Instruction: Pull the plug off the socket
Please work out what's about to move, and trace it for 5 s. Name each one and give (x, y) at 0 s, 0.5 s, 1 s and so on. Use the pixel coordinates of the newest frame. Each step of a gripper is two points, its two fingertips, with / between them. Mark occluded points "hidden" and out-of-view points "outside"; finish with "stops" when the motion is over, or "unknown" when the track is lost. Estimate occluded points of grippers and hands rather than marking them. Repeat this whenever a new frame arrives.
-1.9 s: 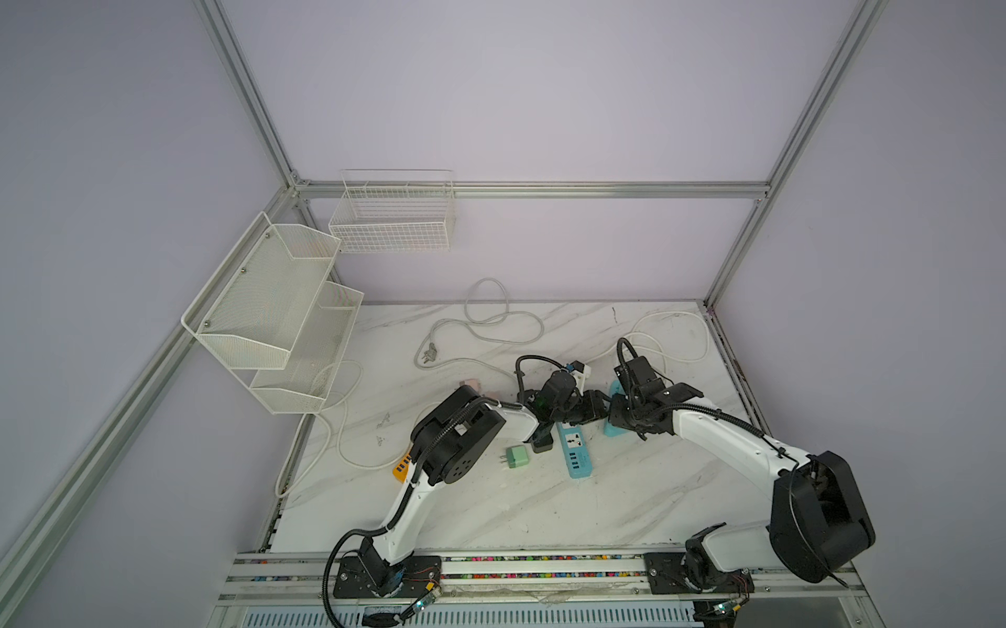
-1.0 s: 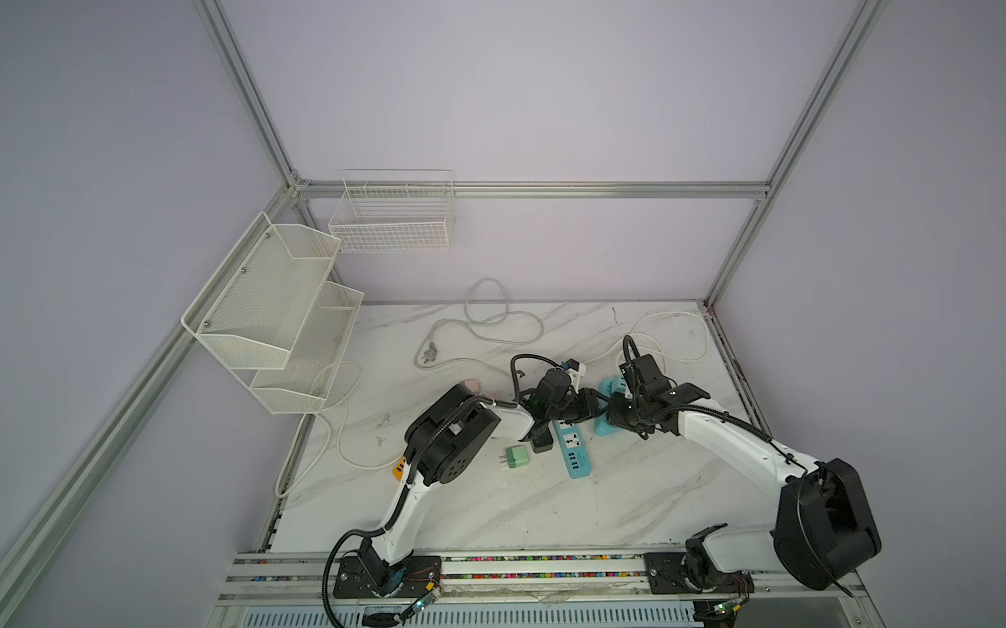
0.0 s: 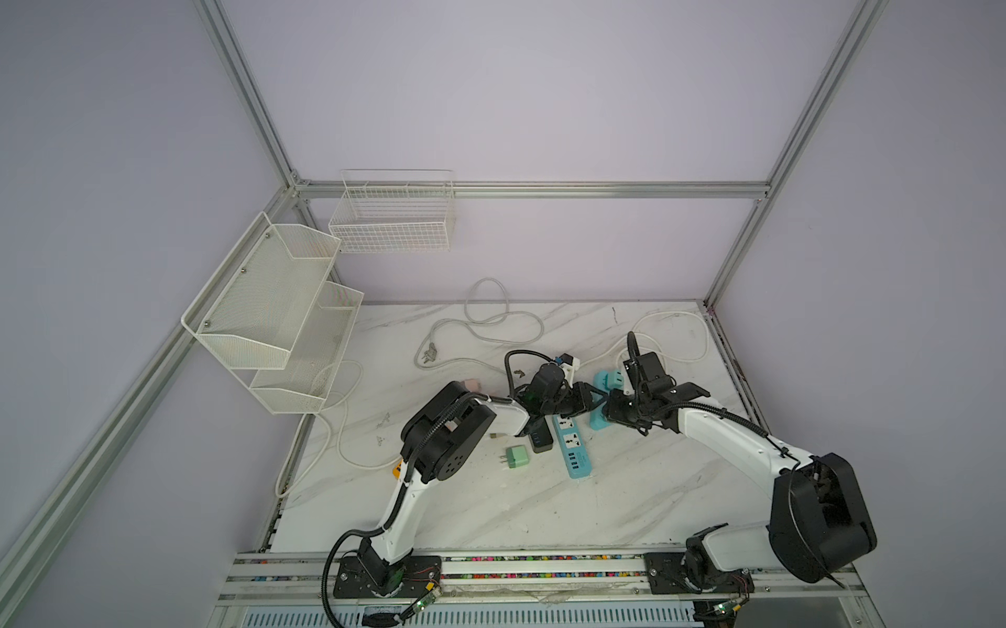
robot's right gripper: (602, 411)/(613, 414) (602, 410)/(612, 413) (606, 410)/(616, 413) (608, 411)/(618, 414) (609, 411)/(619, 414) (607, 412)/(618, 415) (606, 414)/(617, 417) (608, 413)/(619, 416) (612, 413)/(622, 417) (625, 399)/(635, 403) (625, 401)/(635, 405)

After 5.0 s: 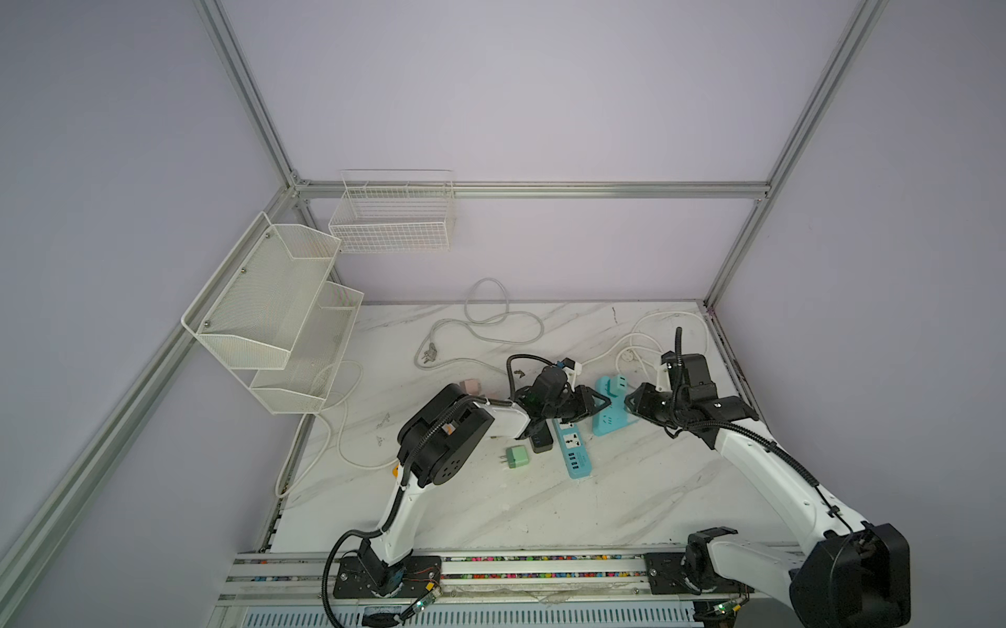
green plug: (630, 405) (618, 449) stops
robot's right gripper: (625, 401)/(635, 405) (612, 443)/(620, 448) (610, 454)/(617, 460) (615, 446)/(630, 457) (623, 419)/(648, 434) (623, 369)/(650, 380) (611, 378)/(635, 386) (608, 384)/(624, 391) stops

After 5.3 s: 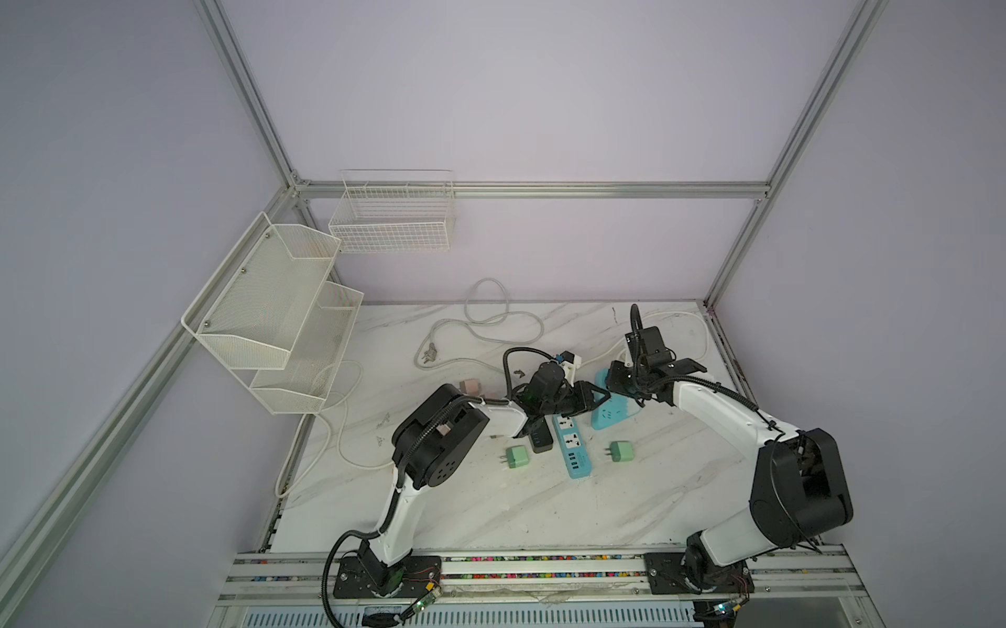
blue plug: (613, 380) (615, 383) (615, 383) (614, 382) (612, 379) (610, 376) (625, 377) (630, 400) (635, 424) stops
robot's left gripper: (603, 398)/(610, 396) (602, 401)/(609, 398) (602, 401)/(608, 398) (599, 401)/(606, 398) (598, 399)/(604, 395) (596, 398)/(602, 394) (597, 396)/(604, 391) (596, 391)/(603, 386) (587, 391)/(602, 382) (578, 394)/(598, 384) (572, 382)/(597, 373)
robot's right gripper: (606, 380)/(616, 383) (607, 384)/(617, 387) (607, 384)/(617, 387) (604, 384)/(614, 387) (604, 382)/(613, 386) (612, 373)/(621, 377) (629, 364)/(638, 369) (625, 409)/(634, 414) (629, 421)/(637, 428) (632, 420)/(639, 427) (631, 418)/(649, 438)

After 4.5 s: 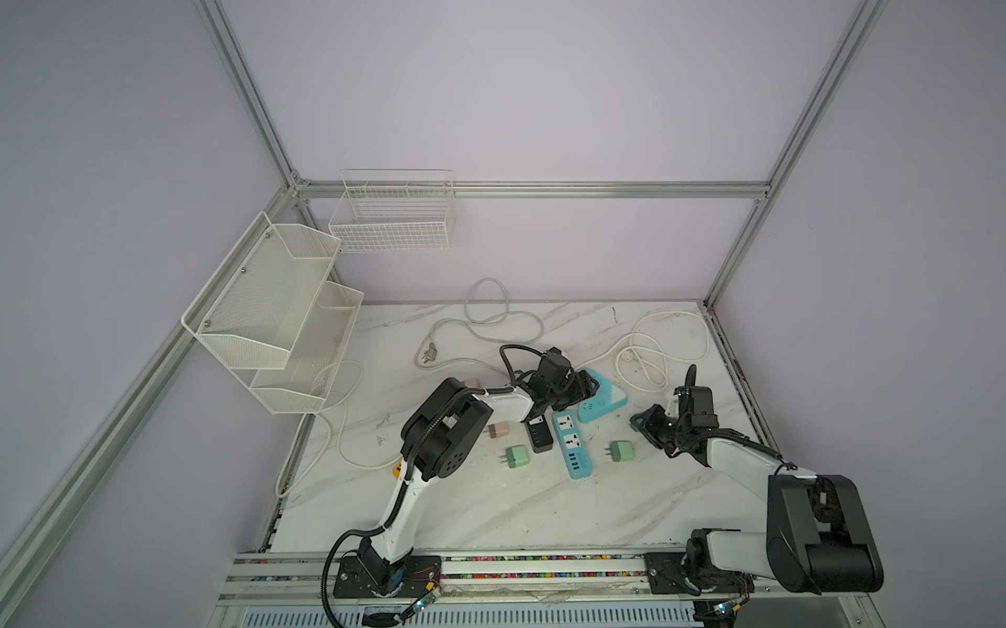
orange power strip: (420, 454) (423, 457) (424, 458) (424, 458) (427, 459) (431, 461) (440, 461) stops
teal plug: hidden hidden hidden (424, 449) (428, 450) (433, 450) (441, 454) stops
robot's left gripper: (578, 394)/(598, 384) (572, 382)/(597, 373) (530, 383)/(559, 378) (434, 411)/(474, 399) (421, 420)/(456, 401) (434, 431)/(466, 412) (451, 430)/(482, 411) (449, 423)/(482, 406) (408, 441)/(438, 422) (402, 472)/(423, 452) (405, 477)/(421, 460)
robot's right gripper: (632, 420)/(639, 427) (631, 418)/(649, 438) (621, 395)/(650, 413) (559, 419)/(590, 422) (548, 416)/(578, 418) (547, 417)/(578, 419) (544, 414)/(575, 416) (528, 414)/(560, 410) (519, 420)/(550, 415) stops

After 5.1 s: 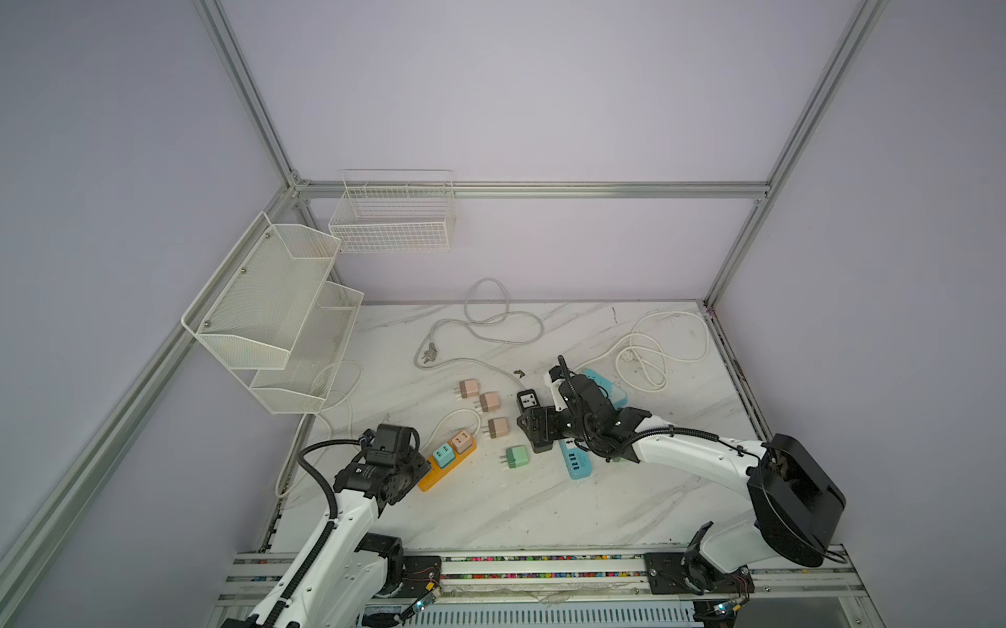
orange power strip: (445, 460) (459, 453) (472, 444) (474, 441) (472, 444) (480, 447) (487, 449) stops
teal plug: (443, 454) (456, 449) (469, 441) (474, 436) (473, 437) (482, 443) hidden hidden hidden hidden hidden
pink plug: (461, 440) (470, 433) (480, 422) (484, 419) hidden hidden hidden hidden hidden hidden hidden
robot's left gripper: (406, 479)/(422, 462) (422, 480)/(434, 466) (463, 480)/(476, 468) (453, 470)/(467, 458) (441, 462)/(455, 451) (457, 452)/(468, 443) (478, 452)/(488, 445) (473, 460)/(481, 454) stops
robot's right gripper: (518, 422)/(549, 418) (518, 424)/(549, 420) (517, 421)/(549, 417) (513, 414)/(546, 411) (484, 423)/(518, 418) (482, 426)/(515, 424) (488, 428)/(517, 429) (482, 441)/(506, 440) stops

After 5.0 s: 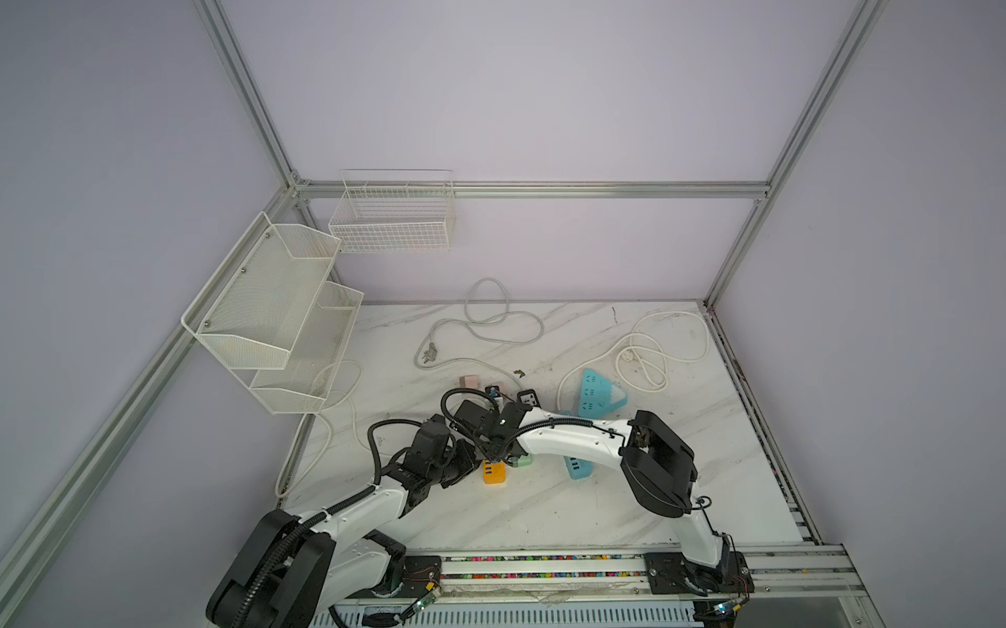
robot's left gripper: (478, 462)/(484, 458) (479, 462)/(485, 457) (483, 467)/(489, 463) (483, 467)/(489, 463) (479, 468)/(487, 463) (471, 479)/(480, 472) (469, 479)/(479, 473) (468, 479)/(480, 471) (465, 478)/(479, 470) (460, 466)/(476, 458) (469, 452)/(482, 445)
robot's right gripper: (488, 443)/(500, 441) (489, 444)/(500, 442) (491, 444)/(502, 442) (491, 442)/(503, 440) (500, 433)/(512, 432) (539, 454)/(550, 454) (538, 465)/(548, 466) (539, 470)/(550, 472) (538, 467)/(556, 469) (525, 443)/(549, 444) (496, 421)/(521, 420)

